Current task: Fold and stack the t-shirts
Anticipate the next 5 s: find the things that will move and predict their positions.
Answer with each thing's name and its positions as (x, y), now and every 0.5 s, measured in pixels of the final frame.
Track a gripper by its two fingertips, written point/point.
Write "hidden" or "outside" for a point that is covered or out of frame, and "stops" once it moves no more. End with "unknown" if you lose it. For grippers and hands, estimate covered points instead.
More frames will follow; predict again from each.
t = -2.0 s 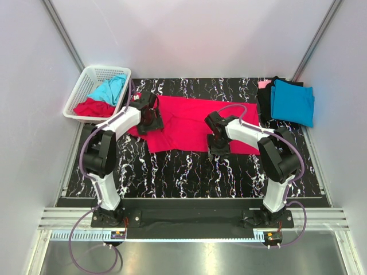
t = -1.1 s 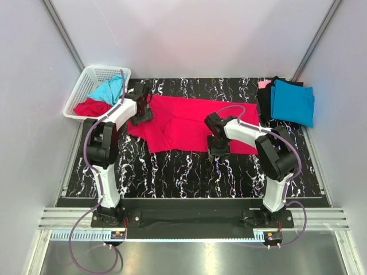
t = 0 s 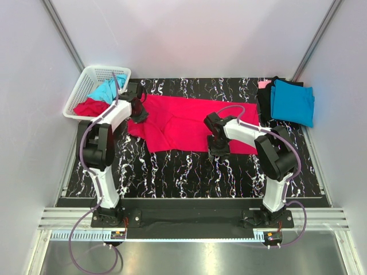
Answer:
red t-shirt: (193, 124) (193, 125) (191, 127) (190, 128) (190, 128) (191, 129) (191, 132) (193, 136) (195, 135) (197, 130) (198, 127)
robot's left gripper: (143, 121)/(144, 121) (140, 127)/(140, 127) (142, 158)/(143, 158) (141, 164)/(142, 164) (141, 165)/(142, 165) (141, 166)/(142, 165) (143, 166)/(143, 166) (140, 168)/(140, 168) (136, 151)/(136, 151) (137, 129)/(137, 129) (136, 106)/(136, 106)
robot's right gripper: (213, 161)/(221, 160) (214, 160)/(223, 160) (226, 154)/(240, 155) (238, 149)/(251, 153) (253, 147)/(264, 153) (255, 151)/(257, 152) (257, 156)/(257, 156) (259, 162)/(259, 162) (264, 152)/(264, 152) (267, 145)/(267, 145) (266, 132)/(266, 132)

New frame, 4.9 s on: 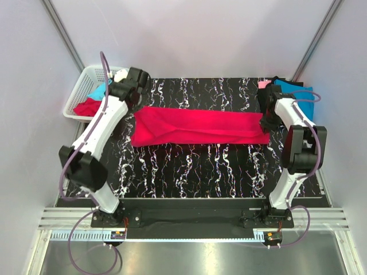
red t-shirt: (198, 127) (198, 126) (198, 126) (198, 126) (198, 126) (198, 126) (198, 126) (198, 127) (198, 127) (197, 132) (195, 143)
robot's left gripper: (135, 109)/(135, 109) (143, 109)/(143, 109) (141, 108)/(141, 108) (137, 111)/(152, 103) (144, 129)/(160, 121) (151, 137)/(167, 131) (148, 140)/(165, 134) (148, 142)/(164, 136) (148, 142)/(164, 137) (145, 148)/(161, 142) (138, 160)/(154, 153)
robot's right gripper: (266, 133)/(266, 133) (260, 120)/(270, 126) (257, 119)/(266, 125) (248, 127)/(258, 133) (242, 133)/(252, 138) (242, 138)/(251, 142) (242, 133)/(251, 137) (241, 132)/(249, 136) (241, 134)/(248, 138) (242, 143)/(247, 145) (241, 162)/(244, 164)

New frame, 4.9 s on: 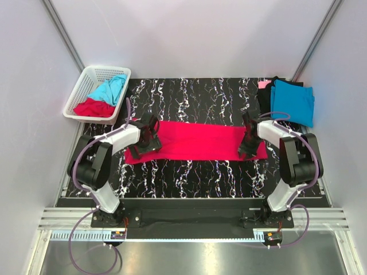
robot's left gripper: (140, 158)/(156, 151) (136, 154)/(153, 146) (147, 158)/(155, 153) (149, 152)/(155, 148) (153, 149)/(154, 148) (152, 144)/(152, 144) (163, 123)/(168, 120) (161, 129)/(173, 124) (152, 150)/(165, 144) (143, 157)/(157, 151) (145, 143)/(158, 138)
robot's right gripper: (241, 158)/(244, 159) (246, 152)/(249, 154) (249, 155)/(253, 157) (249, 157)/(254, 158) (249, 158)/(253, 159) (249, 158)/(253, 160) (248, 159)/(252, 160) (248, 159)/(252, 160) (239, 144)/(252, 147) (234, 147)/(246, 148) (232, 156)/(242, 157)

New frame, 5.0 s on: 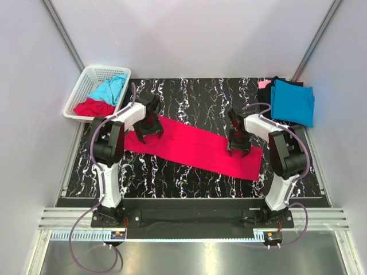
robot's left gripper: (145, 143)/(158, 138) (153, 124)/(167, 119) (163, 113)/(175, 105) (157, 108)/(169, 100) (174, 152)/(189, 147) (199, 169)/(215, 167) (204, 172)/(219, 171) (203, 172)/(219, 171) (183, 171)/(199, 169) (180, 167)/(196, 165) (179, 166)/(195, 165)
robot's right gripper: (232, 156)/(242, 157) (222, 175)/(231, 175) (215, 165)/(226, 165) (217, 129)/(230, 131) (200, 112)/(203, 113) (184, 121)/(189, 123) (182, 123)/(187, 125) (184, 122)/(189, 124) (193, 117)/(198, 119) (196, 114)/(202, 117) (199, 112)/(204, 115)

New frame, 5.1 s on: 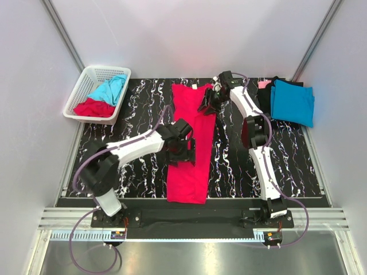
red t-shirt: (192, 143) (192, 143) (192, 143) (192, 143) (192, 143) (192, 143) (192, 143) (192, 143) (192, 142) (192, 136) (194, 126)
robot's left gripper: (178, 165)/(195, 164) (167, 165)/(184, 163) (162, 178)/(178, 173) (160, 191)/(175, 185) (165, 196)/(173, 193) (167, 198)/(168, 197) (167, 199)/(169, 198) (167, 199)/(169, 199) (169, 198)/(169, 198) (171, 184)/(171, 184) (176, 149)/(176, 149)
robot's right gripper: (198, 111)/(204, 114) (209, 114)/(216, 116) (215, 174)/(223, 175) (203, 192)/(212, 193) (195, 201)/(203, 202) (201, 200)/(209, 201) (199, 196)/(206, 197) (200, 201)/(202, 201) (203, 199)/(203, 199) (201, 182)/(201, 182) (212, 155)/(212, 155)

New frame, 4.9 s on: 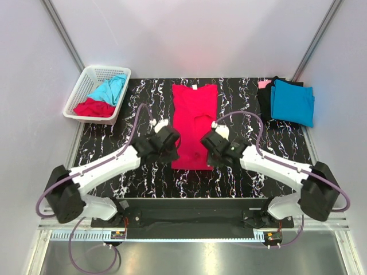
red t-shirt: (194, 127) (194, 121) (194, 120) (194, 120) (194, 120) (194, 120) (194, 120) (195, 120) (195, 120) (198, 128) (203, 140)
robot's left gripper: (177, 157)/(177, 157) (181, 123)/(182, 123) (158, 122)/(172, 118) (168, 129)/(182, 125) (176, 136)/(190, 133) (170, 147)/(185, 144) (173, 147)/(187, 144) (170, 151)/(183, 147) (175, 152)/(175, 152) (173, 160)/(173, 160) (177, 168)/(177, 168)
robot's right gripper: (210, 162)/(210, 162) (208, 131)/(208, 131) (205, 122)/(212, 122) (208, 118)/(213, 118) (210, 116)/(216, 117) (211, 146)/(217, 147) (209, 155)/(214, 156) (212, 154)/(217, 155) (213, 152)/(213, 152) (217, 160)/(217, 160) (226, 169)/(226, 169)

